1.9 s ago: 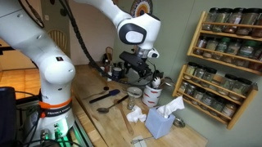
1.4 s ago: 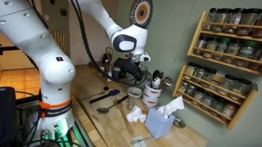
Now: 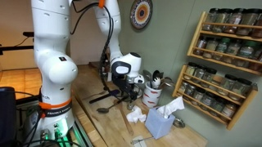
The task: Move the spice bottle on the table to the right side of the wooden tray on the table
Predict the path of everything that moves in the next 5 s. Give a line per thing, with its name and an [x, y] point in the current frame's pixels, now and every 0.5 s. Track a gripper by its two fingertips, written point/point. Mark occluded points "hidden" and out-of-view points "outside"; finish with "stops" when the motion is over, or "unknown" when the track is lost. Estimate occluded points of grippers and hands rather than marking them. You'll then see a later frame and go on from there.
glass spice bottle: [131, 103] [131, 103] [131, 103] [131, 103] [131, 103] [131, 103] [131, 101] [132, 100] [131, 89] [130, 76] [121, 63]
gripper: [131, 102]/[122, 95] [131, 103]/[123, 96] [132, 104]/[124, 97] [132, 104]/[125, 97] [132, 104]/[127, 98] [132, 104]/[128, 99] [133, 104]/[129, 100] [133, 102]/[129, 98] [138, 91]/[132, 88] [133, 77]/[127, 76] [124, 63]/[118, 62]

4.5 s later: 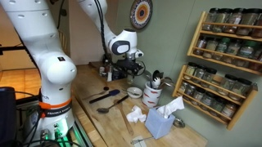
glass spice bottle: [130, 77] [121, 63] [121, 60] [123, 63] [124, 67] [124, 68] [125, 71] [126, 73] [125, 77] [124, 80] [124, 80]
gripper: [134, 78]/[128, 77] [125, 64]/[118, 63] [125, 59]/[119, 59] [126, 65]/[121, 65] [128, 68]/[122, 67] [127, 68]/[122, 68] [127, 72]/[122, 71] [129, 75]/[124, 74] [127, 79]/[122, 78] [127, 81]/[123, 79] [128, 82]/[124, 80]

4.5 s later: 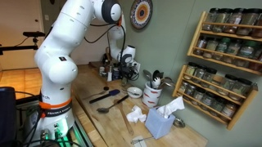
gripper: [127, 81]/[123, 79] [128, 82]/[124, 80] [129, 82]/[125, 81] [129, 83]/[125, 81] [131, 83]/[124, 80] [132, 82]/[124, 80] [127, 82]/[119, 80] [124, 86]/[115, 81] [124, 84]/[115, 79] [127, 77]/[119, 73] [127, 77]/[119, 73]

